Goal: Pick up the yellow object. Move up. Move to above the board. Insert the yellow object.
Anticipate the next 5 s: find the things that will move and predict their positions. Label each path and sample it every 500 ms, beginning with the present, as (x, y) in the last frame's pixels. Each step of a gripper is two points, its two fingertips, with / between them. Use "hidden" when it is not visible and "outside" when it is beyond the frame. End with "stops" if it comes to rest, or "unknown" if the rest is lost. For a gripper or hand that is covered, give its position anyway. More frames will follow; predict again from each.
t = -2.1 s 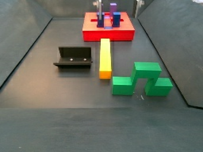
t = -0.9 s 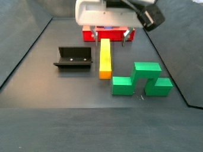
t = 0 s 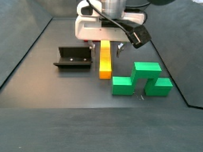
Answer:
yellow rectangular bar: (105, 58) (105, 58) (105, 58) (106, 58) (108, 57) (109, 56) (108, 53) (109, 35) (111, 15) hidden hidden
gripper: (94, 55)/(116, 56) (95, 57)/(116, 58) (96, 57)/(116, 59) (101, 58)/(111, 58) (102, 58)/(112, 58) (104, 55)/(113, 56) (102, 54)/(112, 54) (102, 38)/(112, 39) outside outside outside

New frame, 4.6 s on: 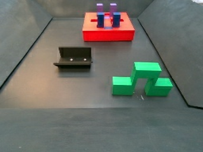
yellow rectangular bar: hidden hidden hidden hidden (109, 0) (108, 6) (108, 7) (108, 7) (108, 9) (107, 10) (107, 12)
gripper: outside outside outside outside outside (103, 7)/(111, 6) (104, 7)/(111, 7) (103, 7)/(111, 6) (104, 8)/(111, 8) (101, 9)/(109, 8) (103, 12)/(110, 11)

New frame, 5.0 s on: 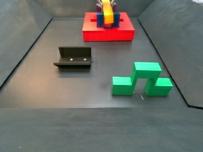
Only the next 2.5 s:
yellow rectangular bar: (107, 12) (107, 15) (108, 18) stops
gripper: (103, 12)/(110, 11) (103, 16)/(110, 15) (103, 19)/(110, 18) stops

